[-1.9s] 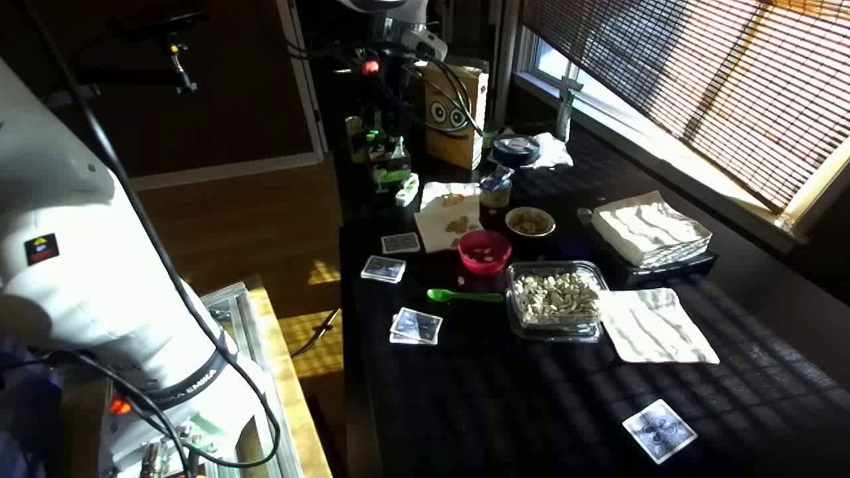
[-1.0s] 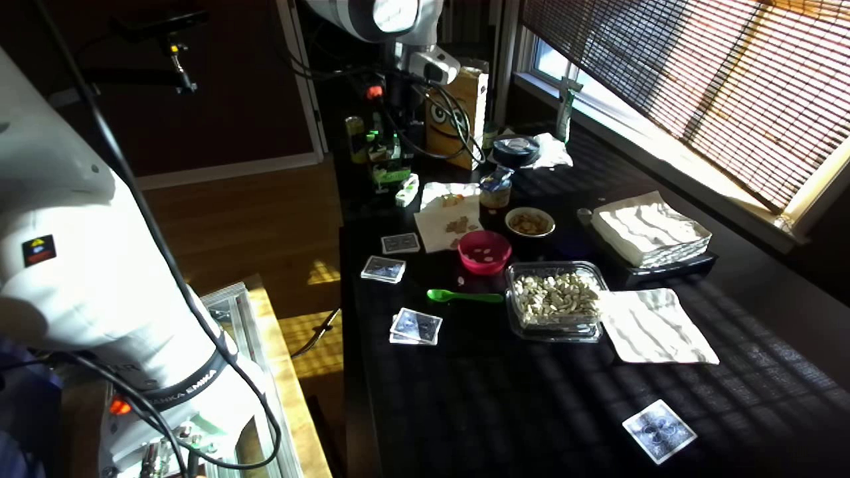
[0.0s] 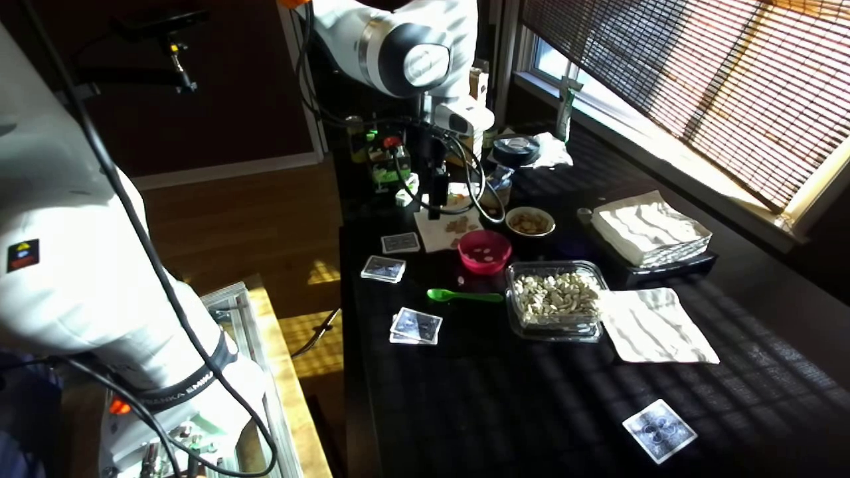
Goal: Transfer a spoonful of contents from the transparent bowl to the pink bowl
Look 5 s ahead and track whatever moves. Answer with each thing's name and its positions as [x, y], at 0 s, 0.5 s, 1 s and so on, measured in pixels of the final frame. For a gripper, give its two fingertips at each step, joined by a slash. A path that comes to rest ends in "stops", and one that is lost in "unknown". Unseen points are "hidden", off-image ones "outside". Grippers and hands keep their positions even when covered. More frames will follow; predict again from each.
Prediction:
gripper: [436, 218]/[429, 195] [436, 231]/[432, 207] [454, 265]/[452, 238] [467, 287]/[465, 258] [470, 304]/[469, 274] [468, 311]/[468, 281] [467, 310]/[467, 289] [471, 309]/[472, 278] [468, 307]/[469, 291] [471, 302]/[471, 296] [462, 296]/[462, 290]

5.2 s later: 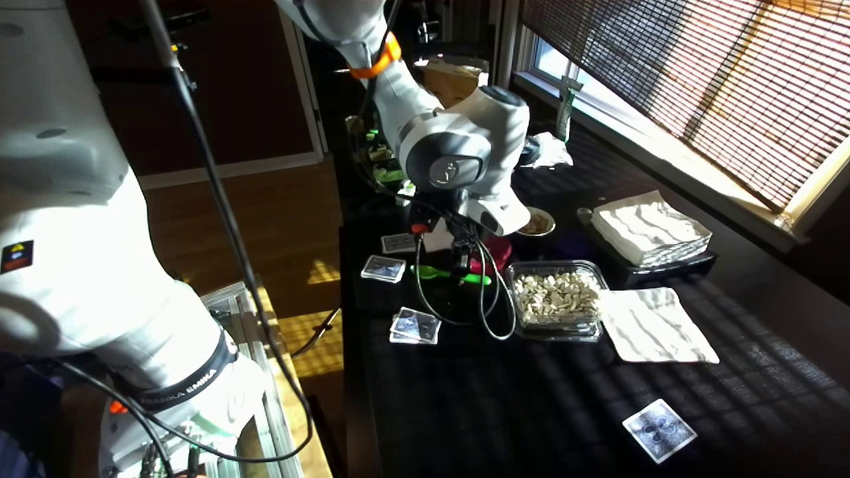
green plastic spoon: [449, 275] [476, 252] [503, 253] [544, 267] [584, 283] [598, 301] stops
gripper: [456, 282]/[457, 276] [485, 258]/[486, 251] [502, 258]/[504, 251] [568, 272]/[571, 264] [583, 285]/[585, 276] [601, 310]/[603, 301] [596, 300]/[598, 292] [596, 303]/[599, 295] [597, 301]/[600, 293] [599, 304]/[601, 296] [592, 309]/[595, 302]

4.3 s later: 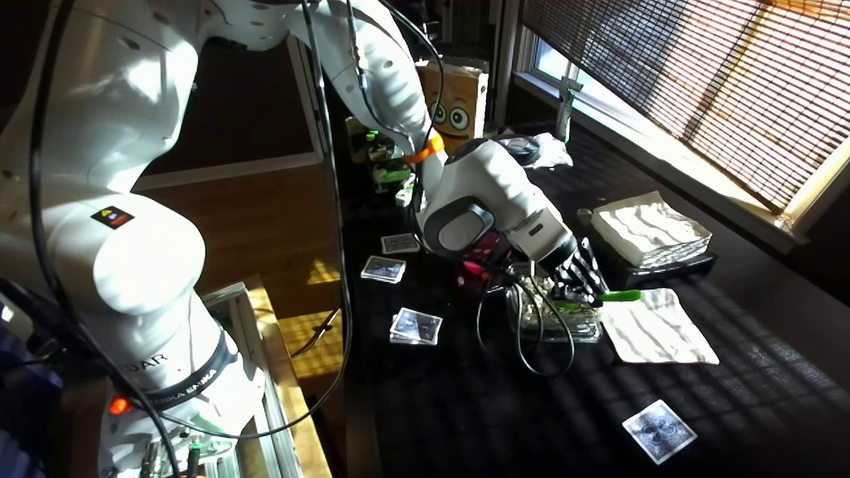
gripper: [599, 302]/[602, 295] [595, 307]/[597, 300] [589, 310]/[592, 303] [595, 303]/[599, 296] [602, 299]/[607, 292] [605, 308]/[610, 302] [603, 307]/[607, 301] [597, 308]/[600, 301] [597, 309]/[601, 303] [588, 309]/[592, 303] [582, 308]/[587, 303]

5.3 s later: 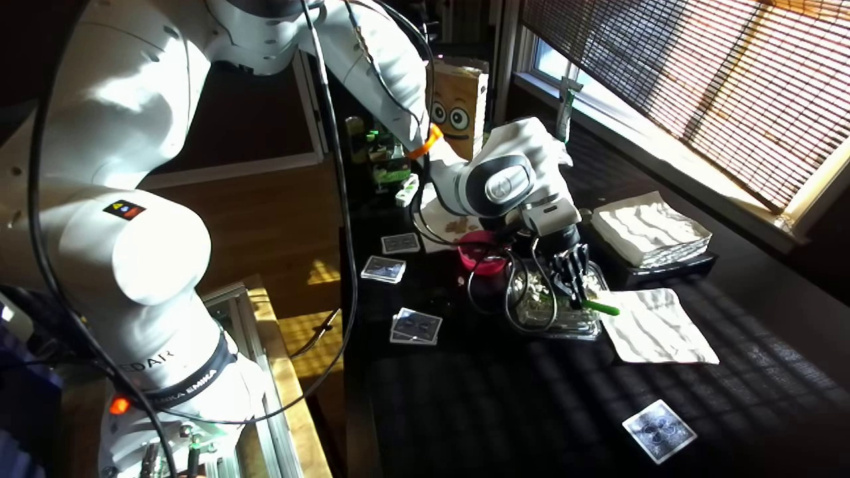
green plastic spoon: [579, 303] [577, 301] [576, 300] [576, 301] [578, 301] [579, 301] [580, 303] [580, 305] [581, 307] [580, 299] [574, 286]
gripper: [580, 305]/[584, 300] [577, 303]/[581, 298] [577, 303]/[582, 298] [577, 304]/[582, 299] [577, 304]/[582, 299] [578, 305]/[584, 300] [582, 309]/[587, 304] [580, 309]/[586, 304] [580, 310]/[586, 306] [582, 308]/[588, 303] [572, 285]/[578, 280]

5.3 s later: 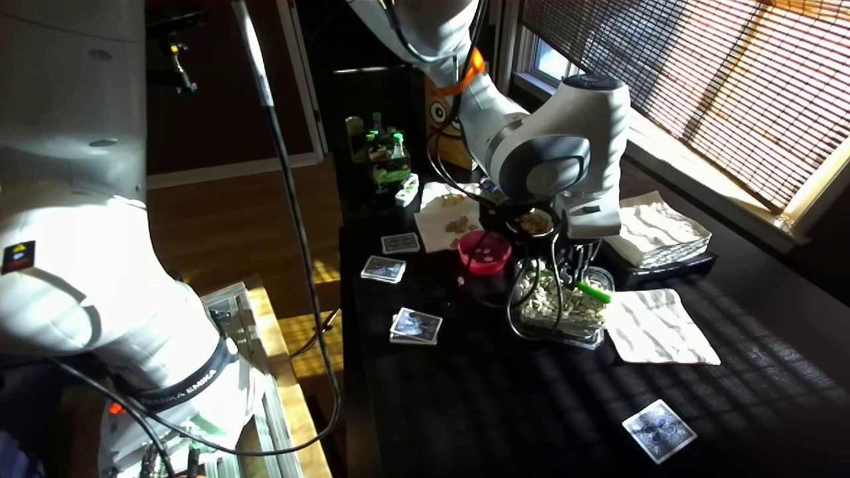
green plastic spoon: [571, 280] [569, 265] [559, 244] [545, 223] [529, 197] [514, 180] [525, 184] [531, 192] [530, 187] hidden hidden
gripper: [572, 287]/[577, 282] [570, 278]/[576, 272] [561, 252]/[566, 247] [546, 233]/[551, 228] [530, 203]/[534, 197] [516, 185]/[519, 178] [526, 189]/[528, 181] [532, 200]/[533, 192] [534, 195]/[534, 187] [532, 190]/[531, 182] [533, 185]/[532, 176]

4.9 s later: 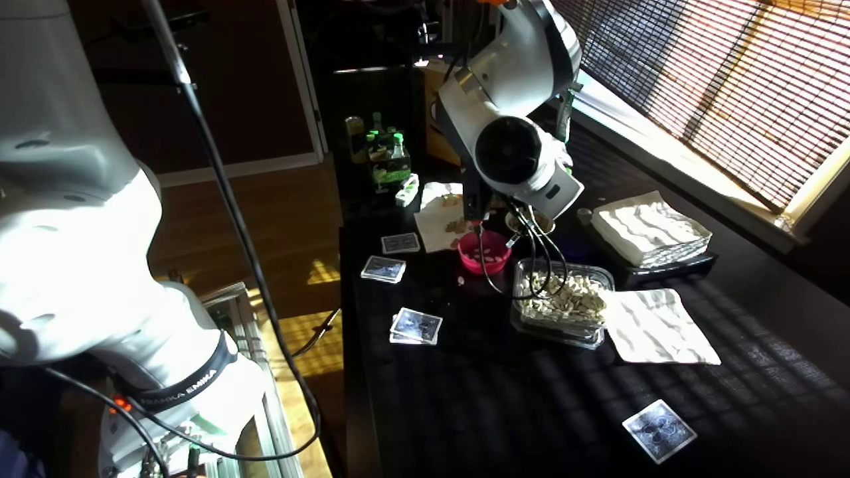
green plastic spoon: hidden [539, 186] [542, 187] [545, 197] [549, 206] [545, 223] [536, 246] [527, 269] [526, 279] [519, 288] [507, 311]
gripper: [532, 185]/[532, 176] [534, 185]/[533, 177] [531, 184]/[529, 176] [533, 191]/[532, 182] [557, 208]/[556, 199] [542, 244]/[542, 236] [528, 276]/[528, 269] [529, 283]/[531, 276] [530, 286]/[533, 278] [524, 294]/[526, 287] [514, 318]/[517, 310]

